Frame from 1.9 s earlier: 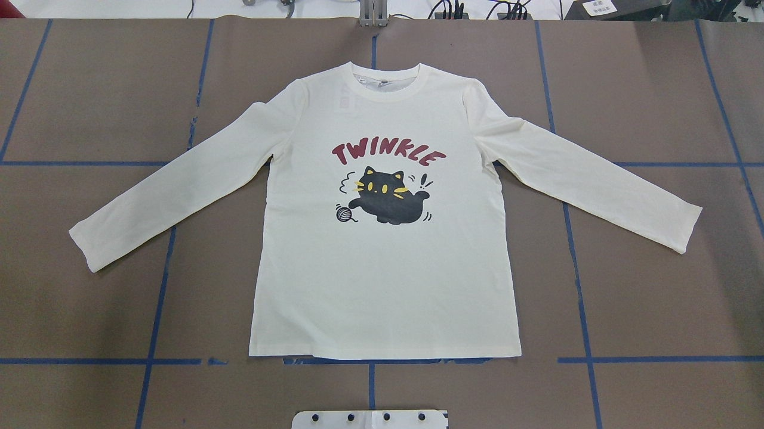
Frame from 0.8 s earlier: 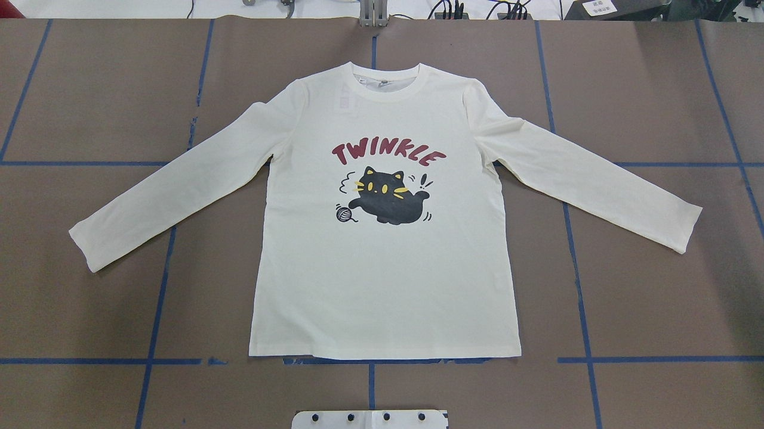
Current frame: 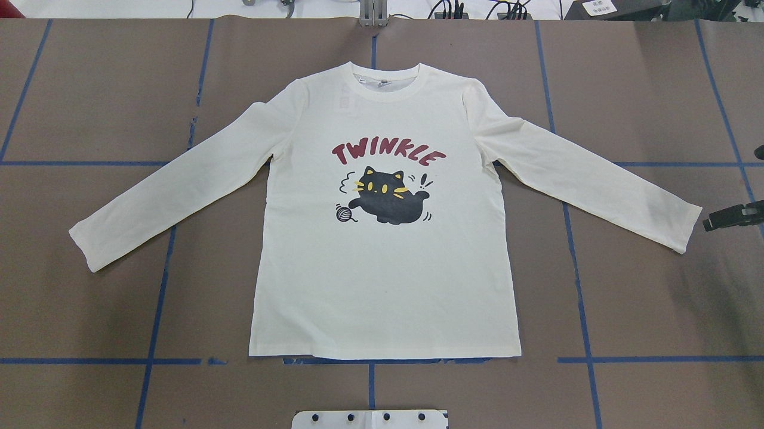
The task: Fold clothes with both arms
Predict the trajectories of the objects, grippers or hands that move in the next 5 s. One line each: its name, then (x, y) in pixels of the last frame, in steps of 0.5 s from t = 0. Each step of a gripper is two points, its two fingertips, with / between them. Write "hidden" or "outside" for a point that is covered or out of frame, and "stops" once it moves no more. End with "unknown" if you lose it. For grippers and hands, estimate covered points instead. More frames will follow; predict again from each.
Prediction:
white long-sleeve cat shirt: (384, 211) (384, 211) (384, 211) (384, 211) (384, 211) (385, 211) (380, 211) (371, 211) (363, 213) (360, 214) (357, 216)
robot's right gripper: (703, 227)/(745, 221) (674, 234)/(714, 228) (669, 234)/(709, 228) (671, 237)/(709, 231) (679, 238)/(688, 237) (682, 231)/(683, 231) (637, 191)/(639, 191) (531, 103)/(533, 104) (384, 65)/(386, 65) (318, 108)/(320, 108) (291, 112)/(294, 112)

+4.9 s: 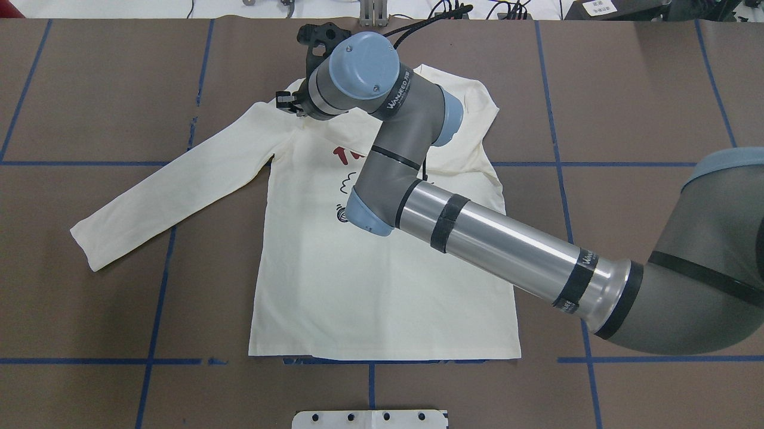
robot's left gripper: outside outside outside outside (26, 211)/(70, 197) (50, 241)/(94, 227) (61, 245)/(105, 232) (61, 246)/(103, 234) (60, 248)/(103, 236) (67, 247)/(100, 239) (76, 245)/(96, 240)
robot's right gripper: (298, 112)/(301, 112) (256, 118)/(283, 119) (271, 117)/(316, 124) (386, 102)/(431, 108) (523, 107)/(566, 104) (595, 125)/(635, 119) (604, 128)/(644, 122) stops

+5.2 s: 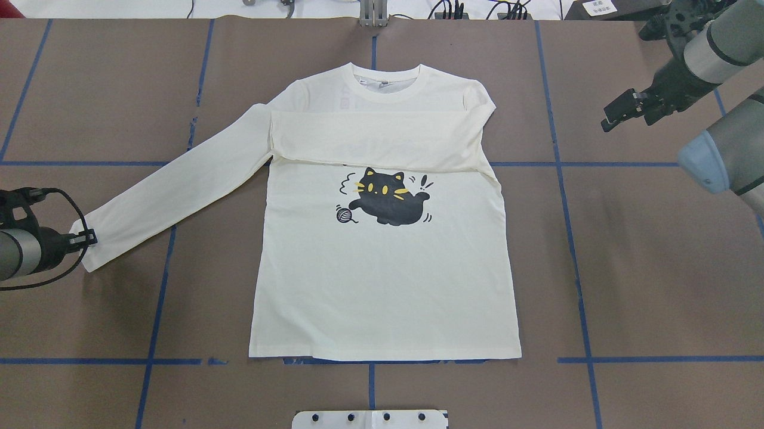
white long-sleeve cat shirt: (357, 218) (358, 218) (364, 216) (372, 215) (378, 213) (380, 213) (382, 213) stops
robot's left gripper: (82, 243)/(93, 240) (93, 238)/(95, 238) (127, 195)/(128, 195) (187, 110)/(188, 110) (227, 42)/(229, 42) (233, 15)/(234, 15) outside (379, 53)/(381, 52) (439, 85)/(440, 84) (474, 109)/(485, 104) (460, 117)/(501, 103)
robot's right gripper: (604, 128)/(644, 122) (609, 132)/(650, 126) (643, 149)/(684, 145) (674, 162)/(718, 159) (688, 167)/(733, 165) (689, 167)/(733, 166) (689, 168)/(733, 166) (686, 165)/(730, 164) (684, 165)/(728, 164) (683, 165)/(728, 163) (679, 161)/(723, 160)

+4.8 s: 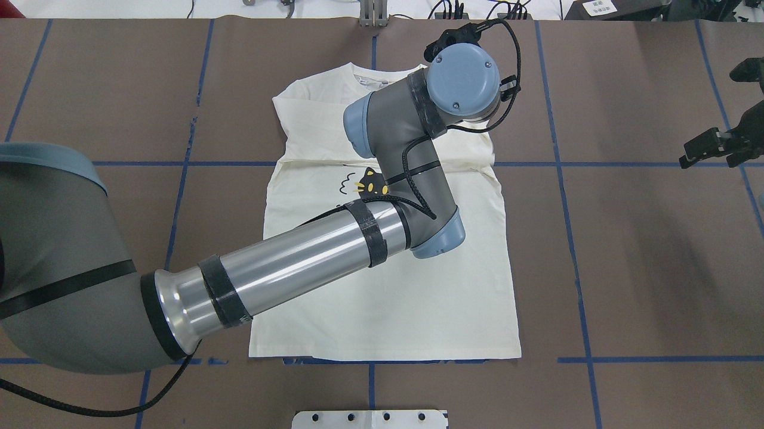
robot's left gripper: (470, 113)/(497, 103) (433, 135)/(478, 124) (332, 170)/(379, 169) (249, 195)/(297, 200) (243, 196)/(291, 200) (238, 197)/(286, 202) (237, 197)/(285, 202) (223, 228)/(270, 226) (238, 306)/(282, 297) (237, 342)/(276, 334) (238, 347)/(272, 340)
robot's right gripper: (682, 164)/(726, 162) (649, 162)/(693, 165) (570, 207)/(613, 217) (511, 294)/(555, 305) (498, 337)/(543, 345) (505, 345)/(529, 349) (512, 353)/(513, 353) (508, 349)/(509, 349) (504, 340)/(506, 341) stops

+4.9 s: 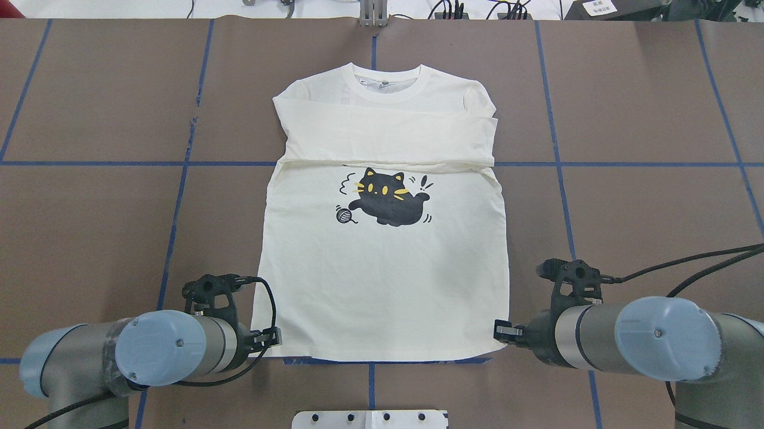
white long-sleeve cat shirt: (384, 218) (384, 219) (384, 220) (384, 223) (388, 243) (394, 276) (393, 282) (390, 256) (392, 222) (388, 205) (390, 203)
robot's left gripper: (238, 347)/(272, 340) (240, 347)/(268, 341) (253, 349)/(255, 349) (255, 355)/(255, 355) (250, 362)/(251, 362) (238, 408)/(239, 408) (239, 407)/(240, 407) (229, 321)/(230, 321) (239, 229)/(240, 229) (241, 174)/(242, 174) (258, 167)/(259, 166)
robot's right gripper: (502, 337)/(503, 337) (504, 334)/(505, 334) (507, 331)/(508, 332) (512, 332)/(514, 333) (535, 360)/(536, 360) (552, 404)/(553, 404) (549, 373)/(550, 373) (554, 298)/(555, 298) (546, 227)/(547, 227) (524, 166)/(525, 167) (511, 140)/(512, 141)

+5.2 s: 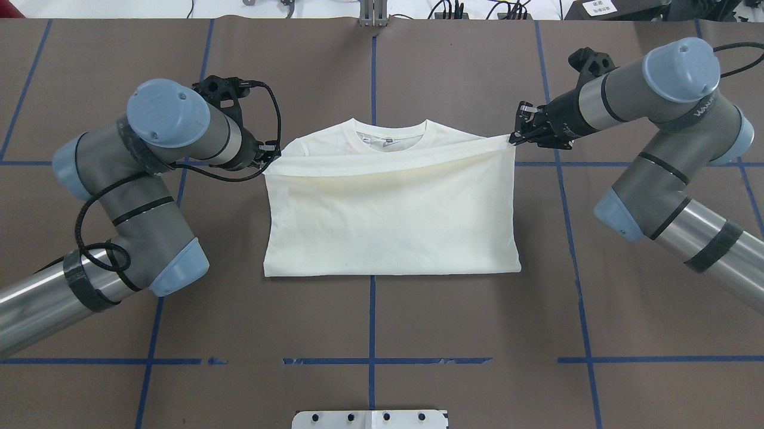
white long-sleeve cat shirt: (390, 203) (390, 201) (390, 201) (390, 201) (390, 201) (390, 201) (390, 201) (395, 206) (425, 234) (463, 282) (475, 305)
robot's left gripper: (261, 163)/(262, 163) (263, 156)/(264, 155) (271, 151)/(271, 151) (267, 148)/(282, 145) (247, 139)/(291, 128) (247, 141)/(292, 130) (248, 142)/(293, 131) (247, 144)/(292, 132) (253, 150)/(298, 137) (269, 167)/(313, 154) (298, 226)/(342, 212)
robot's right gripper: (511, 140)/(512, 140) (513, 140)/(514, 140) (507, 137)/(508, 138) (496, 135)/(518, 148) (499, 172)/(534, 190) (496, 243)/(533, 255) (492, 261)/(527, 270) (507, 266)/(511, 267) (540, 318)/(542, 318) (584, 418)/(586, 418) (566, 392)/(595, 396)

